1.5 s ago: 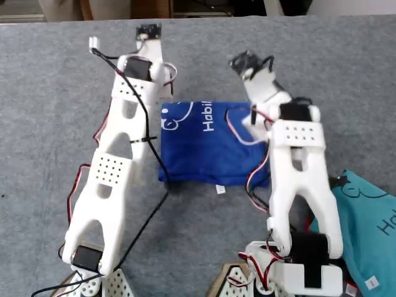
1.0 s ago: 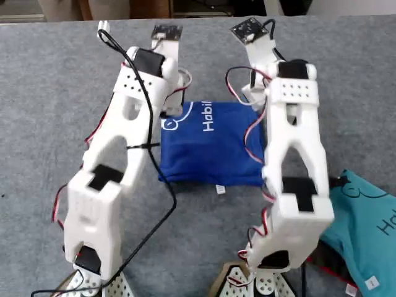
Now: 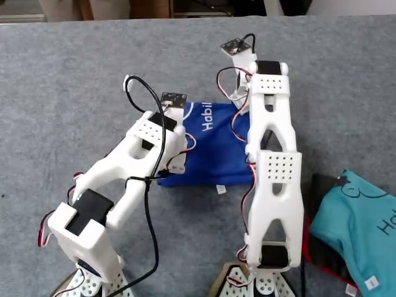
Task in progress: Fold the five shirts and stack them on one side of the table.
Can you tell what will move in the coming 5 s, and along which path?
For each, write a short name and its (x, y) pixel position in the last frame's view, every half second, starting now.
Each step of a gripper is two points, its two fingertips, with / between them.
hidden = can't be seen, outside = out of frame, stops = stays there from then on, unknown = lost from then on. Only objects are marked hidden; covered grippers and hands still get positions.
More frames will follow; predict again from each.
blue folded shirt: (213, 144) (213, 144) (213, 144) (213, 144) (213, 144) (212, 144) (211, 145) (215, 139) (246, 130) (306, 146) (359, 183)
left gripper: (163, 173)/(162, 176) (160, 148)/(157, 157) (157, 123)/(153, 138) (158, 111)/(153, 131) (162, 112)/(157, 130) (165, 115)/(161, 126) (166, 117)/(164, 124) (171, 114)/(169, 117) (199, 110)/(197, 114) (254, 132)/(251, 135) (301, 165)/(298, 168)
right gripper: (252, 111)/(254, 114) (256, 109)/(258, 113) (259, 107)/(261, 111) (259, 128)/(262, 136) (253, 152)/(259, 165) (250, 159)/(256, 171) (250, 160)/(254, 168) (252, 155)/(255, 159) (282, 154)/(284, 158) (342, 180)/(343, 184) (391, 244)/(391, 249)

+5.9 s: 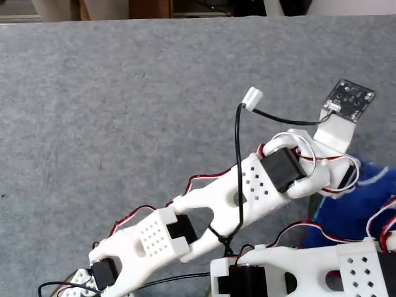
left gripper: (322, 191)/(311, 200) (298, 163)/(285, 175) (164, 82)/(157, 100) (104, 125)/(101, 138) (79, 187)/(79, 194) (85, 215)/(86, 218) (86, 225)/(87, 228) (84, 229)/(86, 232) (85, 230)/(86, 233) stops
right gripper: (395, 289)/(395, 293) (395, 286)/(390, 296) (311, 225)/(312, 243) (278, 223)/(284, 236) (271, 212)/(274, 219) (263, 213)/(265, 217) (260, 223)/(261, 227) (258, 227)/(260, 231) stops

